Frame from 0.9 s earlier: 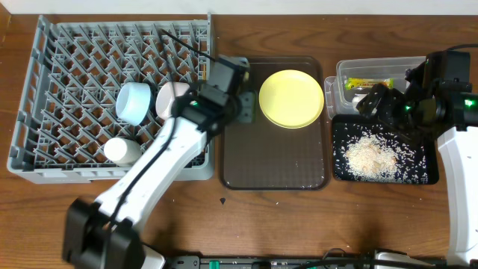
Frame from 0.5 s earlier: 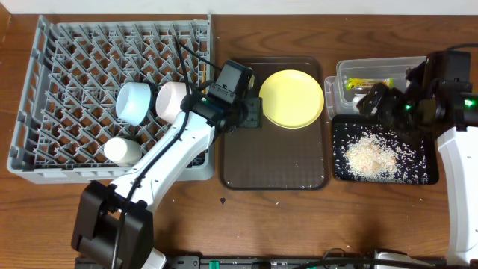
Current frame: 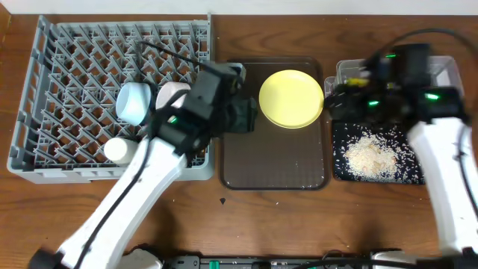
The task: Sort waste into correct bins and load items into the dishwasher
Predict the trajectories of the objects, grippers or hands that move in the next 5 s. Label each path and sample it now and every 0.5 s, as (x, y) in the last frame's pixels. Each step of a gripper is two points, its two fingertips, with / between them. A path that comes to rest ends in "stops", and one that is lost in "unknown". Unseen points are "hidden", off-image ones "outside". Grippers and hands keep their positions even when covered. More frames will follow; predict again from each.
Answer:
yellow plate: (291, 99) (291, 99) (269, 112) (285, 101) (282, 103) (264, 113) (233, 110) hidden hidden hidden (111, 106)
robot's left gripper: (233, 106)/(257, 108) (222, 120)/(247, 123) (221, 121)/(246, 124) (215, 115)/(247, 119) (231, 109)/(263, 114) (247, 115)/(255, 116) (181, 103)/(185, 103) (71, 89)/(76, 89) (86, 93)/(91, 93) (90, 95)/(113, 98) (70, 79)/(110, 79)
robot's right gripper: (322, 105)/(349, 111) (289, 114)/(308, 124) (293, 129)/(294, 129) (317, 115)/(317, 115) (320, 100)/(320, 100) (301, 102)/(302, 102) (300, 106)/(320, 102) (295, 109)/(323, 105) stops

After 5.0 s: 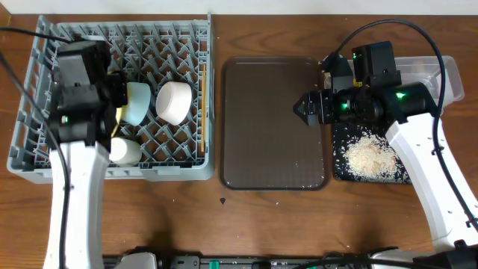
robot's left gripper: (70, 79)/(110, 79) (120, 101)/(164, 109) (114, 122)/(163, 128) (114, 122)/(163, 128) (114, 122)/(163, 128) (114, 122)/(163, 128) (114, 122)/(163, 128) (111, 123)/(161, 129) (106, 136)/(148, 129) (123, 153)/(160, 147) (128, 155)/(164, 150)
robot's right gripper: (296, 108)/(323, 105) (301, 107)/(334, 102) (321, 117)/(361, 105) (328, 105)/(374, 83) (345, 155)/(389, 142) (338, 157)/(380, 146) stops

